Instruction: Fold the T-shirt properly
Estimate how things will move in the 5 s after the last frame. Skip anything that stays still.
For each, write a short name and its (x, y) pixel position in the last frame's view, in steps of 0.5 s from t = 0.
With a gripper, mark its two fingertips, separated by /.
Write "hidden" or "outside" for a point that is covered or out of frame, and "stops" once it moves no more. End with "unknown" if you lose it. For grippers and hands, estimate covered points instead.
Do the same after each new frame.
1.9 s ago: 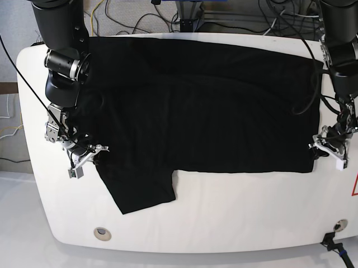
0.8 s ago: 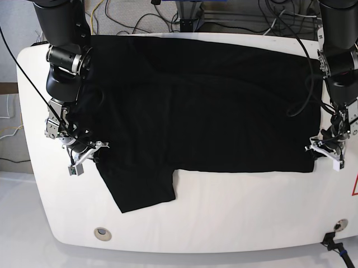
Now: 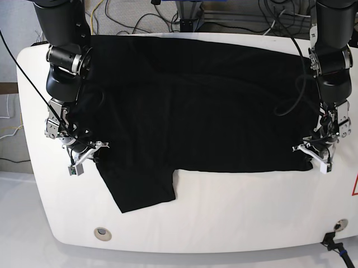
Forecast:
black T-shirt: (187, 112) (194, 113) (194, 113) (194, 113) (194, 113) (192, 114) (191, 108) (191, 94) (190, 77) (190, 72) (191, 71)
robot's left gripper: (305, 163)/(304, 164) (315, 168)/(315, 168) (313, 162)/(312, 162) (311, 161)/(310, 161) (311, 161)/(311, 161) (312, 164)/(311, 164) (310, 161)/(309, 161) (311, 144)/(310, 144) (320, 127)/(319, 127) (333, 114)/(321, 110) (333, 144)/(320, 140)
robot's right gripper: (101, 163)/(101, 163) (89, 176)/(89, 177) (102, 172)/(92, 173) (109, 169)/(98, 167) (110, 166)/(107, 165) (104, 169)/(103, 169) (96, 153)/(95, 154) (84, 133)/(83, 133) (81, 100)/(80, 101) (92, 84)/(76, 94) (90, 105)/(72, 113)

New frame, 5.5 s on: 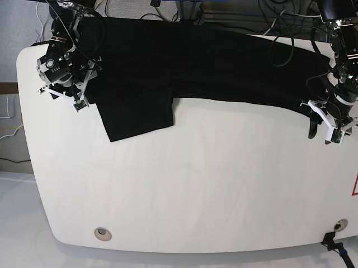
black T-shirt: (191, 69) (191, 70) (191, 71) (191, 76) (191, 95) (190, 101) (189, 101) (189, 101) (190, 101) (191, 97) (193, 92)
robot's left gripper: (325, 146)/(311, 141) (283, 136)/(270, 129) (270, 100)/(269, 100) (271, 88)/(271, 88) (274, 105)/(273, 105) (274, 111)/(274, 111) (276, 114)/(276, 114) stops
robot's right gripper: (87, 83)/(69, 91) (96, 115)/(77, 121) (104, 82)/(104, 82) (107, 78)/(107, 78) (106, 96)/(106, 96) (101, 106)/(101, 106) (107, 147)/(92, 149) (115, 161)/(100, 160) (133, 160)/(118, 159) (123, 154)/(123, 154) (125, 120)/(124, 120)

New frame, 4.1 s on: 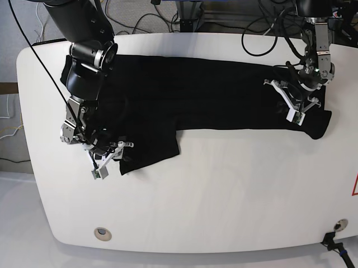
black T-shirt: (190, 100) (191, 96) (193, 92) (195, 87) (195, 86) (195, 84) (195, 83) (195, 83) (193, 79) (194, 80) (194, 82)
robot's left gripper: (276, 115)/(276, 115) (276, 115)/(276, 115) (277, 120)/(277, 120) (277, 120)/(277, 120) (277, 116)/(277, 116) (277, 117)/(277, 117) (277, 117)/(277, 117) (277, 117)/(277, 117) (277, 118)/(277, 118) (278, 122)/(277, 122) (277, 113)/(277, 113)
robot's right gripper: (132, 159)/(121, 159) (121, 154)/(120, 154) (125, 113)/(124, 113) (140, 125)/(139, 125) (145, 76)/(144, 77) (161, 43)/(152, 54) (138, 79)/(126, 89) (163, 74)/(152, 83) (182, 45)/(173, 55) (141, 86)/(130, 96) (126, 74)/(126, 74)

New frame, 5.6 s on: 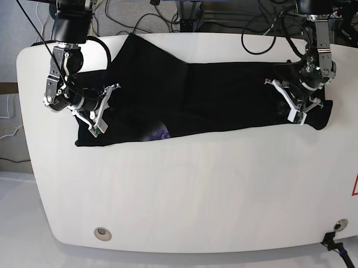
black T-shirt: (192, 97) (192, 97) (193, 97) (195, 97) (197, 98) (197, 98) (197, 98) (190, 99) (175, 100) (169, 99) (170, 99)
robot's left gripper: (277, 114)/(277, 114) (339, 120)/(325, 119) (342, 95)/(332, 96) (324, 96)/(313, 97) (340, 100)/(329, 100) (337, 96)/(324, 99) (317, 103)/(304, 105) (301, 103)/(300, 102) (241, 118)/(239, 117) (214, 114)/(212, 113) (196, 127)/(185, 119)
robot's right gripper: (116, 106)/(116, 106) (116, 106)/(116, 106) (121, 106)/(121, 106) (122, 106)/(122, 106) (122, 106)/(122, 106) (122, 106)/(122, 106) (122, 106)/(122, 106) (122, 106)/(122, 106) (125, 106)/(125, 106) (127, 106)/(127, 106) (130, 106)/(130, 106)

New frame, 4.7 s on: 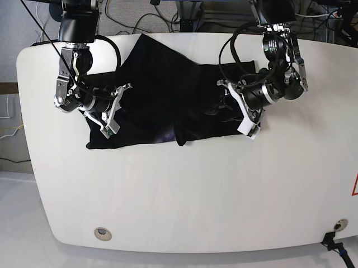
robot's left gripper: (215, 121)/(207, 115) (185, 126)/(175, 117) (246, 128)/(242, 125) (233, 107)/(232, 106) (180, 103)/(179, 103) (225, 120)/(225, 119) (226, 107)/(226, 107) (229, 107)/(229, 107) stops
robot's right gripper: (129, 106)/(129, 106) (130, 106)/(130, 106) (134, 107)/(134, 107) (135, 107)/(135, 107) (136, 108)/(135, 108) (135, 108)/(135, 108) (126, 111)/(121, 114) (90, 124)/(69, 125) (91, 125)/(78, 120) (96, 125)/(85, 119) (97, 126)/(84, 120)

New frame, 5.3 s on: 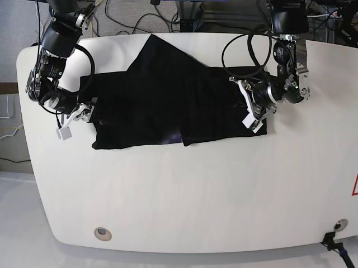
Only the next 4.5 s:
black T-shirt: (173, 100) (175, 99) (177, 98) (186, 101) (193, 107) (197, 108) (199, 108) (197, 110) (195, 110) (192, 110)
robot's left gripper: (229, 107)/(229, 107) (231, 108)/(231, 108) (231, 108)/(231, 107) (220, 106)/(220, 106) (209, 115)/(209, 115) (230, 124)/(230, 124) (245, 105)/(245, 105) (231, 102)/(231, 102) (238, 111)/(238, 111) (234, 109)/(233, 109)
robot's right gripper: (111, 125)/(97, 121) (113, 121)/(103, 118) (115, 117)/(114, 117) (153, 128)/(152, 128) (202, 122)/(201, 123) (206, 120)/(205, 121) (210, 119)/(209, 120) (226, 115)/(224, 116) (246, 111)/(233, 118) (202, 146)/(187, 154)

